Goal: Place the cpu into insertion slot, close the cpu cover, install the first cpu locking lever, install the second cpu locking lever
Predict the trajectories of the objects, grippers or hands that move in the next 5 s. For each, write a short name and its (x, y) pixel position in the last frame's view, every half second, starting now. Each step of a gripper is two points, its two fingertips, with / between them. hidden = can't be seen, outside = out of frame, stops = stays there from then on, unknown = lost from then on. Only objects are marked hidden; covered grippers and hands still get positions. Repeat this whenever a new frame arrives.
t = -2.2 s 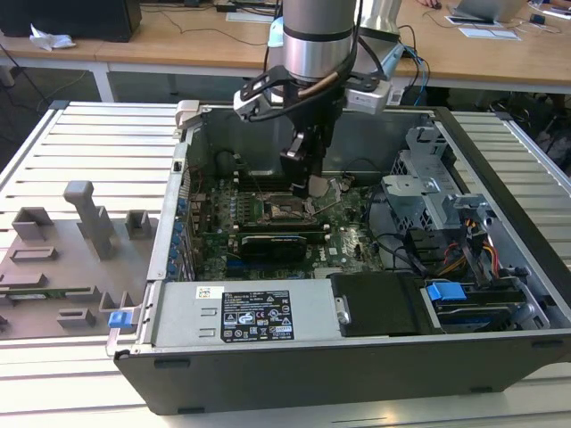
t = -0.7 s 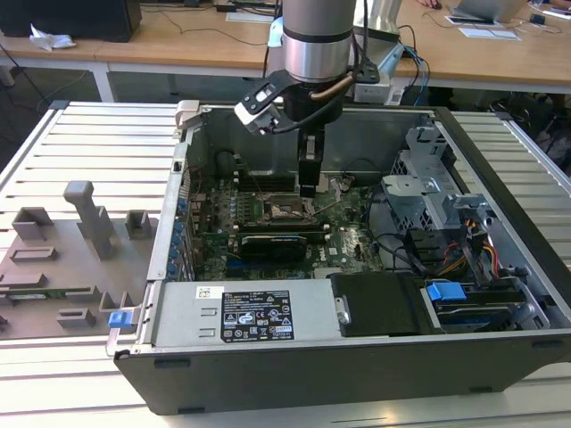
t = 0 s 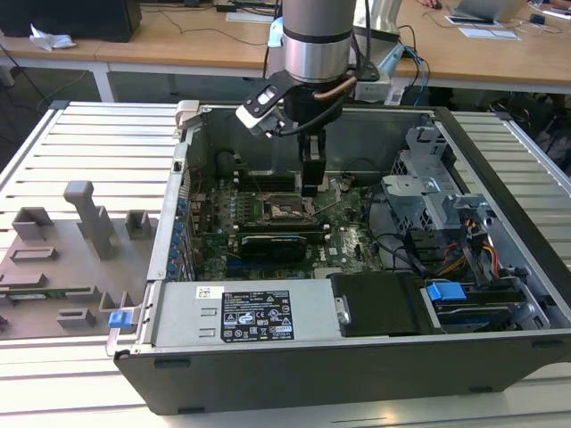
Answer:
silver CPU chip: (310, 185) (310, 184) (309, 184) (307, 183) (306, 183) (304, 182) (301, 183) (298, 185) (294, 187) (291, 189) (288, 190)
gripper: (309, 195)/(307, 176) (310, 195)/(306, 175) (311, 194)/(305, 175) (311, 194)/(304, 175) (307, 195)/(302, 175) (305, 193)/(299, 174) (303, 194)/(299, 175) (298, 196)/(294, 177) (295, 199)/(292, 180) (291, 201)/(288, 182) (287, 201)/(284, 182)

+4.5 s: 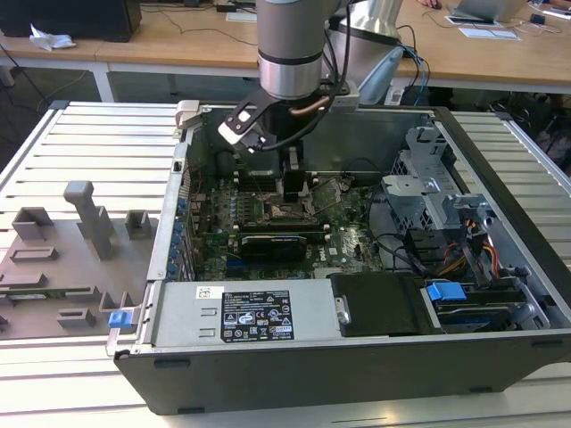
silver CPU chip: (291, 189) (288, 190) (285, 190) (284, 192) (283, 193) (283, 194) (283, 197) (283, 199) (283, 202) stops
gripper: (291, 201)/(288, 182) (287, 201)/(284, 182) (284, 201)/(281, 182) (283, 202)/(281, 184) (282, 204)/(280, 185) (282, 205)/(279, 187) (281, 209)/(279, 190) (282, 212)/(280, 194) (282, 215)/(280, 197) stops

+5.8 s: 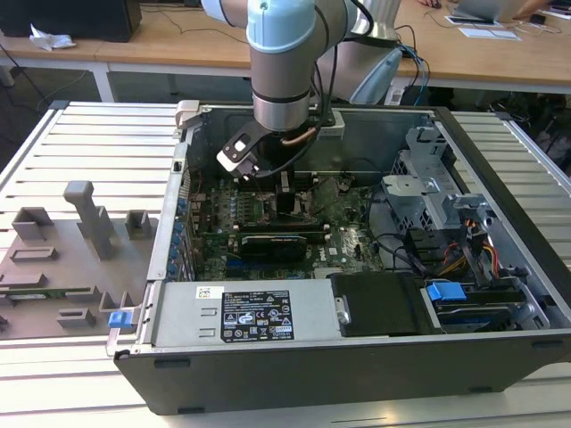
gripper: (284, 219)/(282, 198) (285, 214)/(282, 193) (285, 205)/(283, 190) (284, 190)/(284, 187) (285, 179)/(285, 179) (286, 172)/(286, 172) (287, 169)/(287, 169) (287, 169)/(287, 169) (289, 165)/(289, 165) (291, 154)/(290, 153) (291, 149)/(291, 148)

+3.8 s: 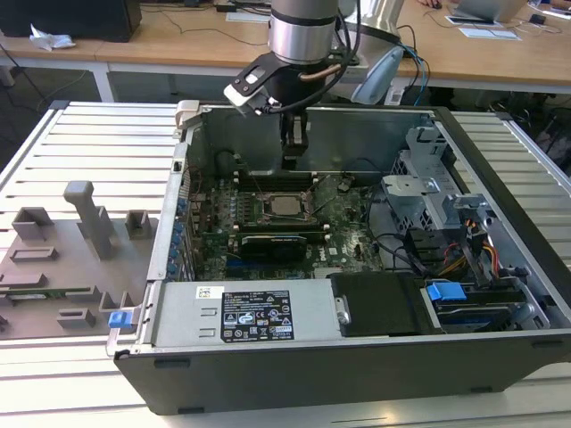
gripper: (288, 168)/(288, 168) (290, 158)/(290, 157) (291, 149)/(291, 149) (291, 149)/(291, 148) (291, 149)/(291, 148) (293, 149)/(293, 148) (302, 149)/(302, 148) (311, 149)/(311, 148) (320, 149)/(320, 148) (325, 149)/(325, 148) (335, 149)/(335, 149)

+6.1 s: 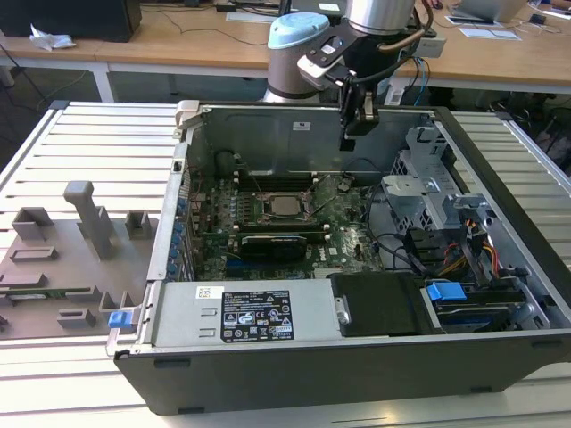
gripper: (345, 150)/(345, 150) (347, 156)/(347, 156) (346, 160)/(346, 160) (345, 166)/(345, 165) (344, 170)/(344, 169) (344, 172)/(343, 172) (343, 174)/(343, 174) (343, 176)/(342, 176) (342, 178)/(342, 178) stops

